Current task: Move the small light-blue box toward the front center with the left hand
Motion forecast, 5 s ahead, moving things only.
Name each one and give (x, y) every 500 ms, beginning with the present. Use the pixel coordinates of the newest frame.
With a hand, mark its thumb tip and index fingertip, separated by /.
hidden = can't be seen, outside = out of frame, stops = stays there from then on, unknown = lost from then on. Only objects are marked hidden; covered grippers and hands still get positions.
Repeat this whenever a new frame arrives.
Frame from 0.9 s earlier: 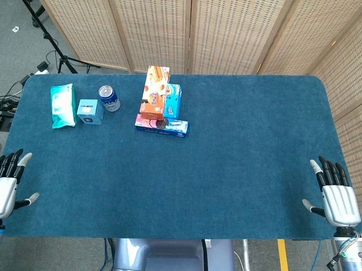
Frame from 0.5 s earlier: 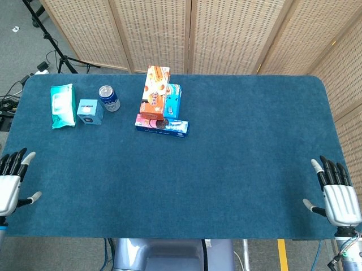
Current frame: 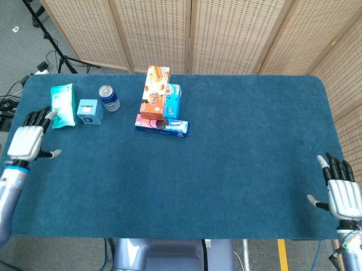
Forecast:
small light-blue box: (90, 112) (90, 112) (91, 113) (91, 116) (90, 113) (85, 150) (74, 165) (79, 168) (79, 168) (75, 169) (89, 165)
left robot hand: (61, 151)/(57, 111) (75, 129)/(74, 93) (90, 126)/(88, 93) (95, 125)/(94, 99) (92, 122)/(93, 95) (86, 160)/(90, 131) (76, 176)/(77, 147) (79, 182)/(84, 145) (83, 181)/(92, 146) (83, 180)/(85, 161) (93, 174)/(93, 155)
right robot hand: (308, 196)/(318, 156) (310, 191)/(320, 153) (314, 189)/(325, 151) (314, 189)/(326, 151) (312, 190)/(324, 152) (308, 192)/(318, 153) (312, 193)/(325, 153) (314, 193)/(328, 153) (315, 193)/(329, 153) stops

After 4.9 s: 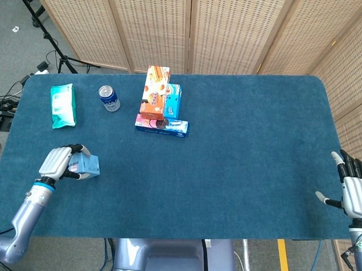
small light-blue box: (84, 165) (109, 164) (114, 169) (115, 170) (114, 170) (114, 170) (115, 170) (118, 169) (119, 159) (119, 163) (117, 168)
left robot hand: (90, 174)/(90, 155) (106, 173)/(103, 155) (115, 179)/(114, 162) (111, 183)/(109, 152) (117, 179)/(112, 143) (127, 176)/(121, 141) (130, 173)/(124, 144) (131, 169)/(125, 146) (127, 163)/(123, 141) (120, 167)/(117, 146) (119, 172)/(113, 144)

